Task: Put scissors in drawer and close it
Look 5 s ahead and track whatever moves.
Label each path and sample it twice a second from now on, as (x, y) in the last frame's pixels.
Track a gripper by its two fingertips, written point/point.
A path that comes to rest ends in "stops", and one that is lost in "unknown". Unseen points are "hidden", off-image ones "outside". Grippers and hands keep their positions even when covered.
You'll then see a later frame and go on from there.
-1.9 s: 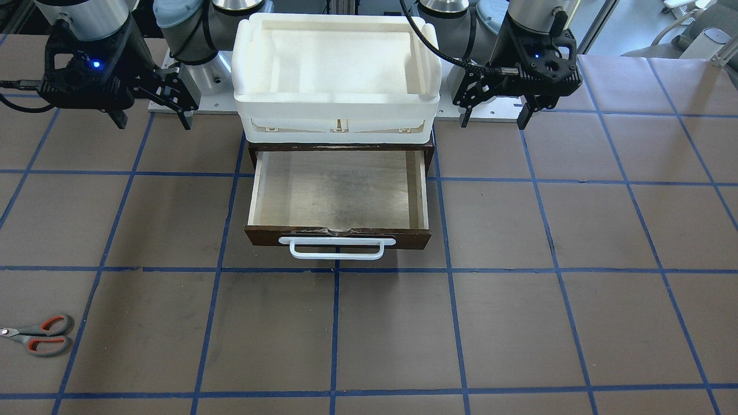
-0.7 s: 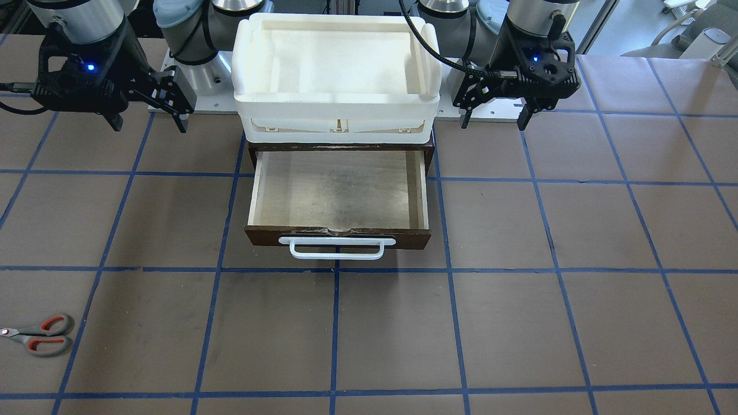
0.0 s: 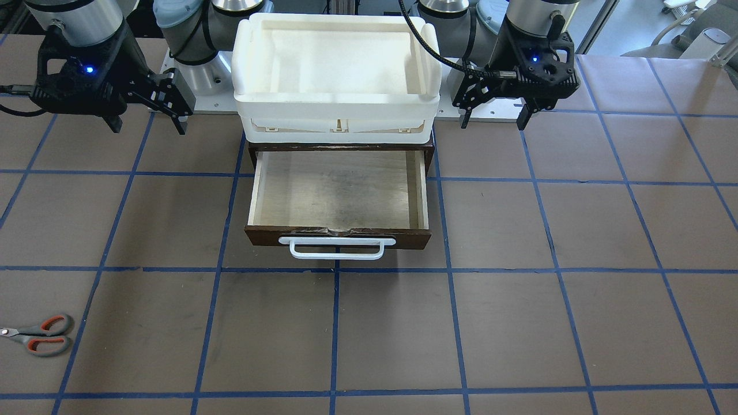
left gripper: (116, 131)/(183, 134) (95, 139)/(162, 141) (58, 154)/(124, 156) (21, 170)/(87, 171) (0, 196)/(55, 197) (0, 235)/(32, 234) (0, 262)/(22, 257) (2, 292)/(23, 275) (6, 323)/(31, 290) (9, 354)/(38, 306) (14, 351)/(36, 314)

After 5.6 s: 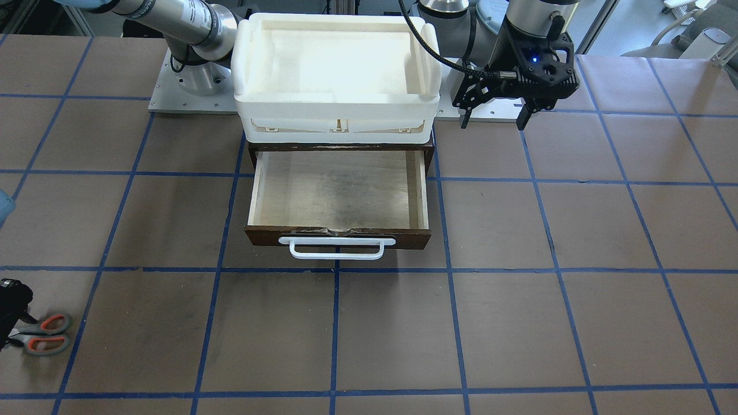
scissors with orange and grey handles: (28, 335) (38, 314) (49, 293) (60, 272) (163, 240) (269, 208) (304, 200) (320, 197) (336, 194) (340, 195) (342, 206)
left gripper: (20, 346)/(33, 323) (25, 325)/(39, 303) (30, 305)/(45, 282) (36, 284)/(51, 262) (140, 251)/(150, 233) (246, 219)/(250, 203) (284, 211)/(287, 195) (305, 209)/(308, 193) (326, 207)/(329, 191) (331, 208)/(333, 192) (330, 213)/(334, 195)

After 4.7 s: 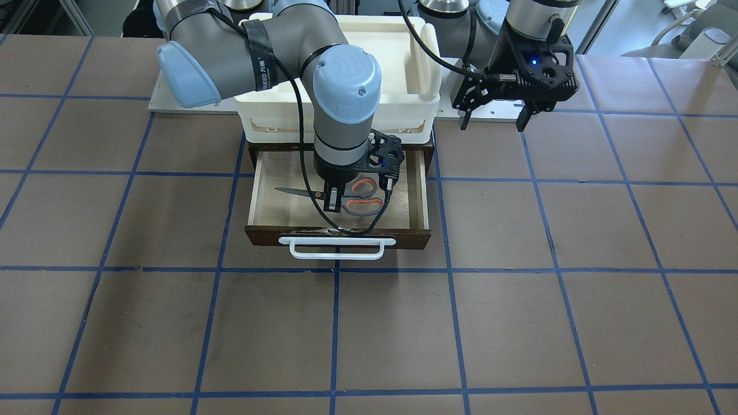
scissors with orange and grey handles: (340, 196) (343, 211) stops
left gripper: (331, 209)/(333, 193) (330, 215)/(334, 197) (265, 208)/(305, 184) (208, 195)/(269, 174) (163, 178)/(229, 167) (121, 163)/(191, 160) stops
right gripper: (464, 129)/(519, 131) (464, 129)/(519, 131) (464, 129)/(520, 131) (464, 129)/(520, 130) (464, 129)/(520, 130) (464, 129)/(520, 130) (464, 131)/(519, 133) (451, 155)/(507, 157) (421, 210)/(479, 213) (391, 265)/(450, 269) (371, 294)/(428, 299)

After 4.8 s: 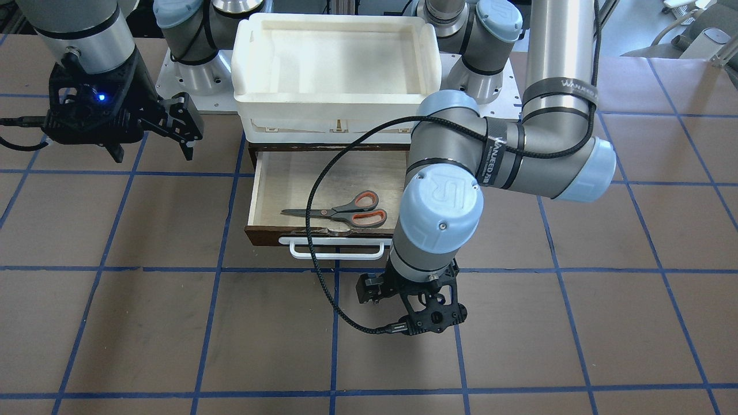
scissors with orange and grey handles: (344, 212) (344, 212) (344, 212) (344, 212) (344, 207) (345, 201) (346, 194) (346, 186) (345, 177) (345, 169) hidden
wooden drawer with white handle: (338, 199) (338, 199) (338, 199) (338, 199) (339, 196) (341, 191) (343, 185) (343, 178) (343, 170) (342, 163) (341, 157)
right gripper: (374, 297)/(434, 302) (367, 288)/(421, 296) (363, 279)/(412, 288) (362, 270)/(411, 279) (363, 261)/(411, 270) (364, 252)/(412, 261) (365, 243)/(413, 252) (367, 234)/(415, 243) (367, 223)/(414, 232) (367, 212)/(414, 221) (368, 202)/(415, 210)

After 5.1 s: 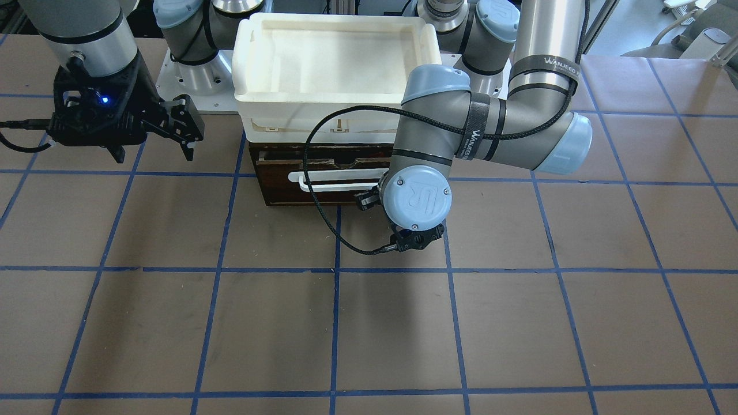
left gripper: (121, 163)/(190, 160) (120, 161)/(190, 160) (111, 153)/(184, 151) (105, 146)/(179, 145) (106, 146)/(180, 145) (108, 146)/(180, 145) (110, 145)/(182, 144) (118, 139)/(187, 138) (123, 136)/(191, 135) stops
right gripper: (368, 201)/(415, 209) (368, 197)/(415, 205) (370, 190)/(417, 199) (377, 187)/(424, 196) (398, 195)/(449, 203) (420, 202)/(474, 211) (443, 201)/(501, 209) (470, 175)/(533, 177) (481, 156)/(545, 156) (481, 140)/(543, 140) (478, 140)/(540, 141)

